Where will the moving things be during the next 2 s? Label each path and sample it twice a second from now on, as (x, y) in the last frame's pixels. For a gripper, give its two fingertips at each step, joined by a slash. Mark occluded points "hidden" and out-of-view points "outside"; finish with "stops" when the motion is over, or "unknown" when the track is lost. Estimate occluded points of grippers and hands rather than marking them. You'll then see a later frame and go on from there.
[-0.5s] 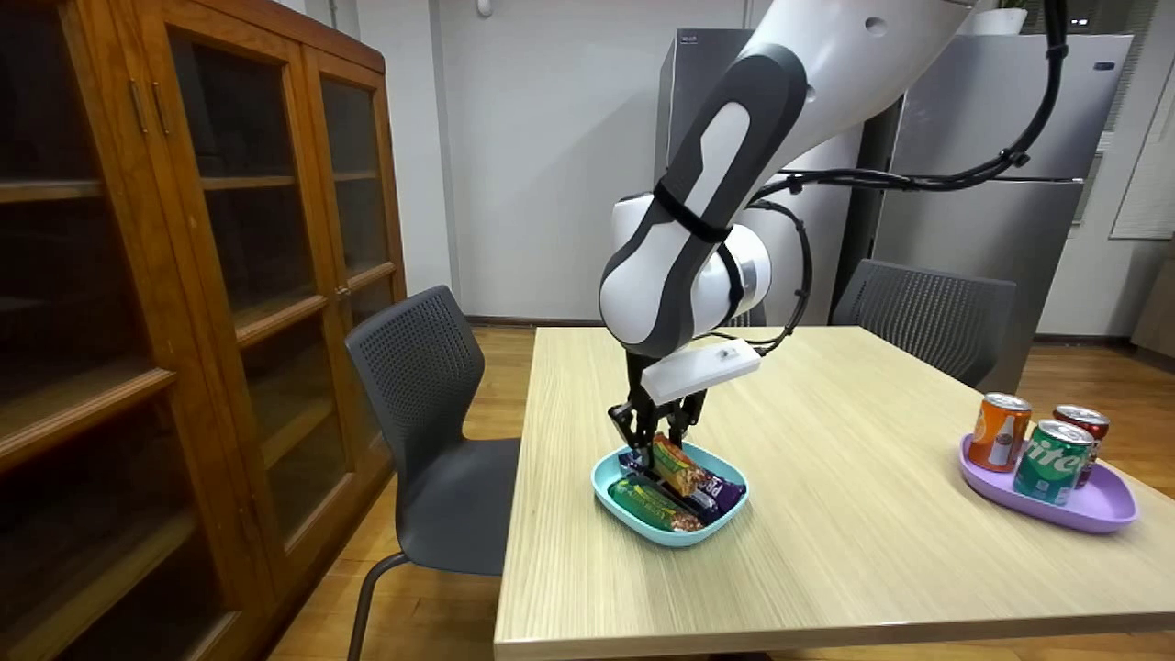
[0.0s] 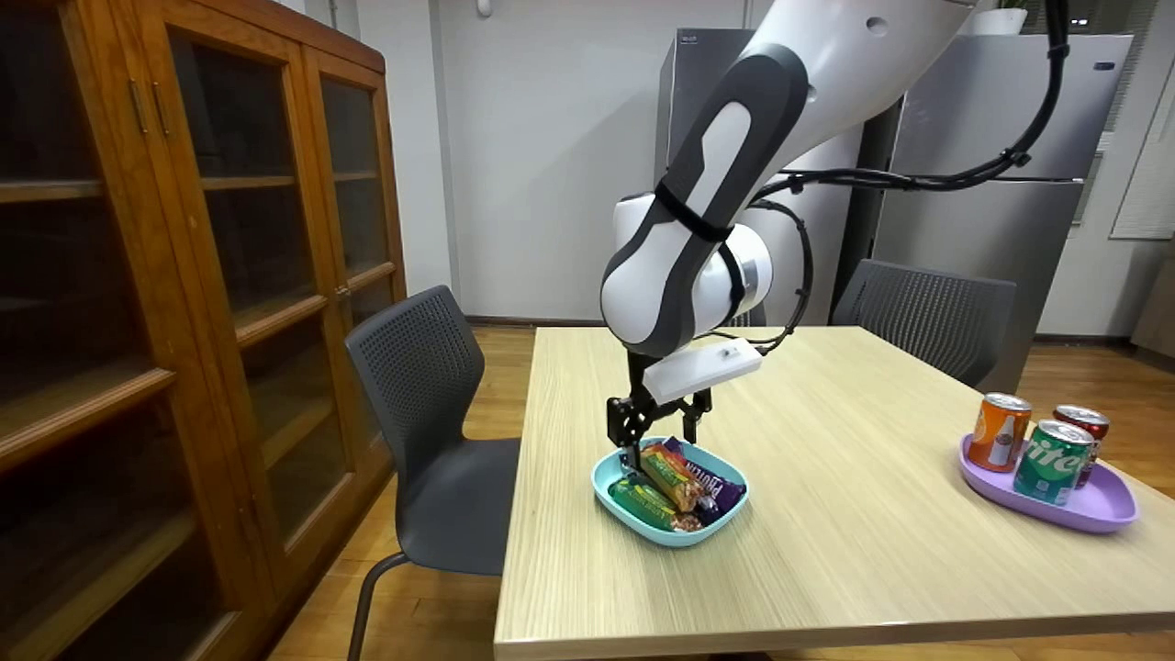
gripper: (685, 440)/(638, 464) (704, 417)/(654, 439) (735, 386)/(685, 402) (766, 361)/(713, 372) (787, 354)/(733, 361)

